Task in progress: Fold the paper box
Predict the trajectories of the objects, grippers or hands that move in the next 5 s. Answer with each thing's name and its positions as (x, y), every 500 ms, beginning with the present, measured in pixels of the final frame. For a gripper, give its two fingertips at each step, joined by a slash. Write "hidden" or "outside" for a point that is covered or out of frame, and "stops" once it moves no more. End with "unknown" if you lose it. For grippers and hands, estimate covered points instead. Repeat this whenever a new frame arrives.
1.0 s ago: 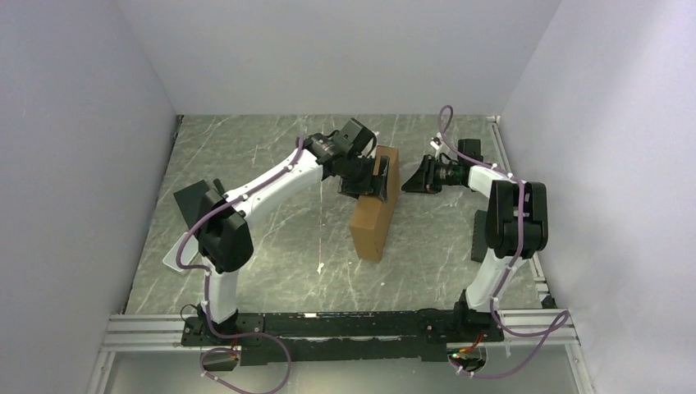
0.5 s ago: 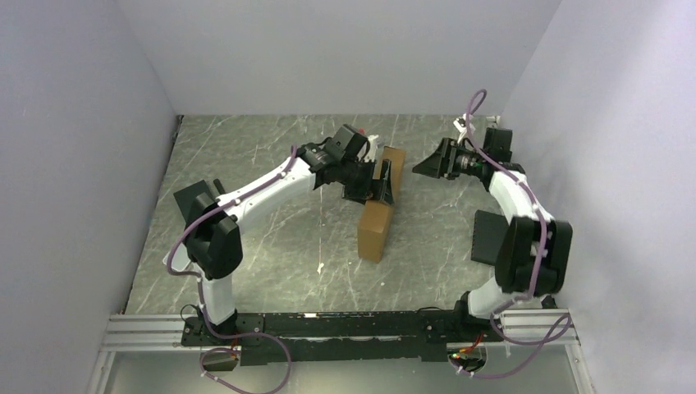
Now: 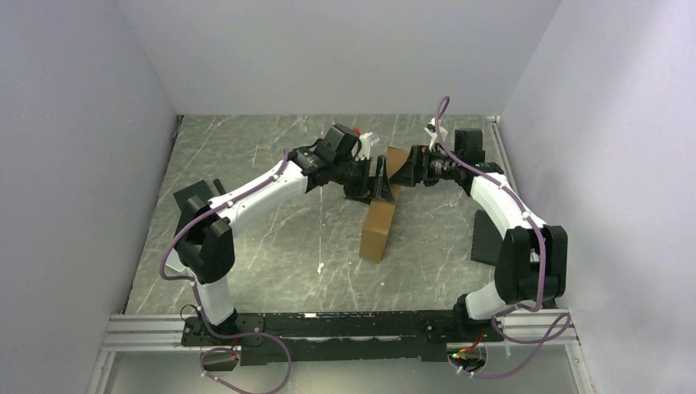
brown cardboard box: (384, 204) (389, 205) (393, 206) (398, 207) (401, 208) (402, 215) (395, 217) (378, 209) (364, 201) stops
robot's left gripper: (373, 202)/(394, 201) (364, 203)/(384, 201) (337, 221)/(350, 214) (355, 229)/(365, 224) (359, 233)/(368, 228) (360, 233)/(369, 228) (361, 235)/(370, 230) (342, 229)/(350, 222) (310, 213)/(320, 206) (251, 162)/(269, 153) (253, 176)/(271, 171)
robot's right gripper: (391, 179)/(405, 178) (405, 181)/(414, 180) (410, 182)/(419, 181) (420, 187)/(428, 186) (419, 189)/(426, 188) (436, 199)/(447, 197) (434, 218)/(444, 218) (403, 197)/(411, 194) (406, 194)/(420, 189) (453, 171)/(483, 163) (462, 162)/(493, 163)

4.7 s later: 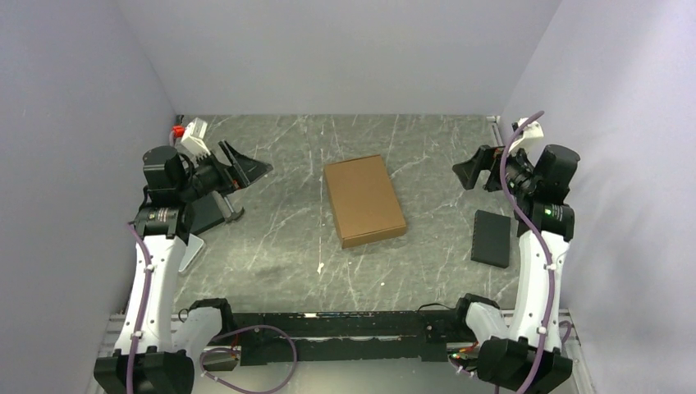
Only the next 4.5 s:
robot's left gripper: (252, 172)/(270, 165) (254, 182)/(273, 179) (248, 187)/(270, 187) (244, 189)/(267, 188) stops
robot's right gripper: (455, 165)/(485, 162) (463, 163)/(494, 165) (458, 173)/(488, 175) (454, 178)/(483, 180) stops

